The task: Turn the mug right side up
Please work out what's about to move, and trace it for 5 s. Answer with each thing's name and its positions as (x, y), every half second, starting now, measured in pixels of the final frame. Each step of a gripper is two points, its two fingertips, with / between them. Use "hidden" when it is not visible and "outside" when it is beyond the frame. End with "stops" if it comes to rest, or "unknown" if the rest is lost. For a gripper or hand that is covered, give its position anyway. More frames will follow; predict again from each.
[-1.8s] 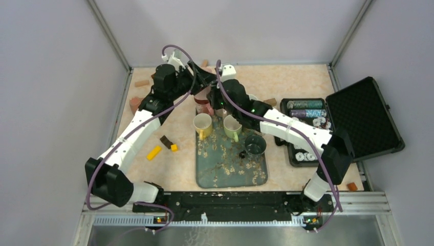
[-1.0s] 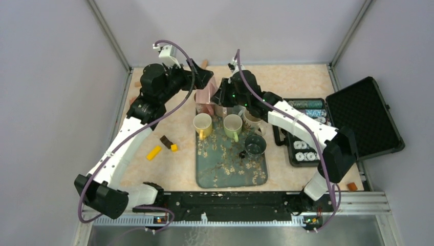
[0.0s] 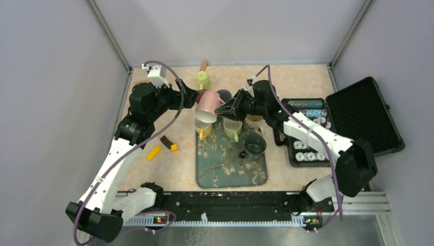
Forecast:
pink mug: (208, 107) (219, 135) (225, 163) (228, 170) (229, 175) (229, 176) (228, 173) (227, 167) (227, 166) (226, 164) (217, 150)
robot's left gripper: (181, 92)/(198, 92) (184, 98)/(200, 98) (186, 101)/(202, 102) (192, 118)/(206, 120) (203, 132)/(216, 136) (204, 150)/(217, 152) (204, 156)/(218, 159) (204, 155)/(217, 158) (202, 163)/(215, 167) (199, 152)/(214, 155) (197, 137)/(214, 139)
robot's right gripper: (216, 111)/(217, 113) (228, 136)/(229, 138) (233, 166)/(234, 168) (235, 168)/(236, 170) (237, 172)/(238, 174) (239, 175)/(239, 177) (236, 171)/(237, 174) (236, 167)/(237, 169) (236, 167)/(236, 169) (234, 163)/(235, 165) (223, 154)/(224, 156)

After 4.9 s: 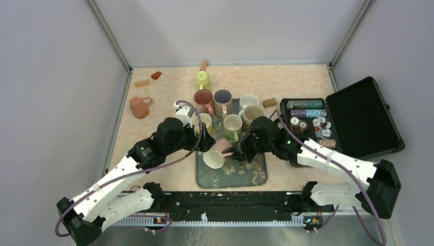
pink mug: (217, 154) (215, 133) (217, 126) (216, 120) (215, 112) (216, 109) (218, 109) (213, 111) (209, 111) (210, 106) (211, 101)
robot's left gripper: (198, 138)/(214, 140) (194, 117)/(210, 118) (203, 117)/(215, 116) (212, 126)/(220, 118) (216, 127)/(219, 122) (220, 122)/(221, 120) (220, 121)/(221, 119) (220, 116)/(220, 115) (219, 113)/(219, 112) (220, 104)/(220, 104) (221, 99)/(221, 99)
robot's right gripper: (224, 153)/(225, 156) (220, 137)/(222, 138) (231, 129)/(233, 128) (224, 125)/(225, 123) (220, 123)/(221, 121) (223, 121)/(224, 120) (223, 122)/(224, 120) (218, 131)/(223, 121) (220, 134)/(233, 117) (225, 113)/(244, 102) (218, 113)/(232, 107)

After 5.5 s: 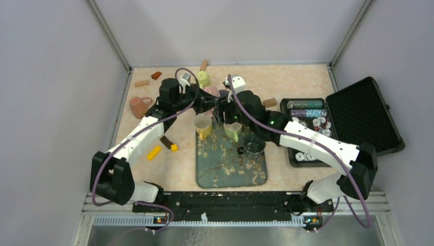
pink mug: (211, 99) (210, 98) (210, 99) (212, 100) (214, 98) (213, 95) (213, 85) (211, 82) (209, 83) (208, 83) (217, 114)
robot's left gripper: (222, 100)/(222, 100) (223, 98)/(223, 97) (222, 97)/(223, 95) (218, 91)/(226, 83) (208, 86)/(217, 78) (200, 97)/(210, 90) (212, 105)/(217, 97) (215, 98)/(220, 91) (213, 94)/(217, 89) (191, 84)/(202, 78) (171, 86)/(183, 80)
robot's right gripper: (213, 112)/(225, 107) (213, 106)/(220, 104) (217, 104)/(218, 104) (218, 99)/(219, 99) (219, 100)/(220, 101) (221, 97)/(222, 98) (222, 91)/(222, 92) (217, 90)/(217, 91) (216, 90)/(216, 91) (217, 81)/(217, 82) (223, 112)/(224, 112)

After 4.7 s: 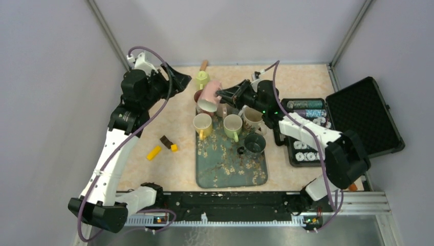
pink mug: (210, 97) (223, 129) (233, 157) (232, 163) (231, 167) (225, 172) (220, 176) hidden (221, 170) (218, 166) (213, 166)
robot's left gripper: (177, 83)/(190, 77) (175, 88)/(187, 83) (185, 118)/(195, 112) (189, 138)/(198, 131) (194, 149)/(205, 147) (195, 163)/(206, 162) (202, 178)/(213, 182) (220, 184)/(231, 193) (225, 187)/(232, 196) (223, 177)/(233, 188) (220, 163)/(231, 173)
robot's right gripper: (217, 93)/(217, 94) (224, 132)/(225, 132) (219, 159)/(220, 158) (216, 165)/(217, 164) (220, 173)/(221, 172) (222, 177)/(226, 172) (227, 159)/(237, 149) (243, 127)/(257, 124) (249, 122)/(263, 121) stops

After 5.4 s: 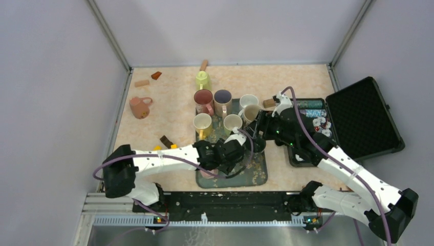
robot's left gripper: (218, 158)/(229, 166) (208, 157)/(219, 161) (198, 162)/(209, 162) (195, 162)/(206, 161) (202, 160)/(216, 159) (201, 160)/(211, 159) (204, 160)/(210, 159) (201, 159)/(207, 157) (192, 169)/(199, 168) (188, 158)/(196, 155) (192, 162)/(201, 156)
robot's right gripper: (245, 127)/(258, 127) (233, 151)/(245, 149) (224, 157)/(235, 155) (219, 159)/(230, 158) (222, 155)/(233, 154) (223, 159)/(234, 158) (223, 162)/(234, 161) (214, 159)/(225, 157) (209, 158)/(218, 155) (205, 161)/(214, 156) (204, 163)/(213, 157)

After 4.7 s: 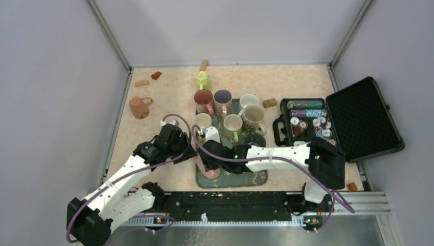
robot's left gripper: (188, 158)/(196, 154) (193, 164)/(202, 158) (194, 162)/(204, 156) (195, 161)/(203, 156) (194, 160)/(203, 155) (193, 159)/(202, 155) (192, 159)/(201, 155) (192, 159)/(201, 155) (190, 160)/(200, 155) (189, 155)/(202, 149) (192, 157)/(205, 149)
robot's right gripper: (204, 162)/(213, 157) (203, 163)/(212, 158) (203, 165)/(212, 159) (203, 166)/(212, 159) (214, 158)/(224, 154) (213, 158)/(222, 156) (209, 153)/(216, 151) (211, 153)/(215, 152) (212, 153)/(214, 153) (213, 151)/(215, 150) (214, 150)/(216, 149)

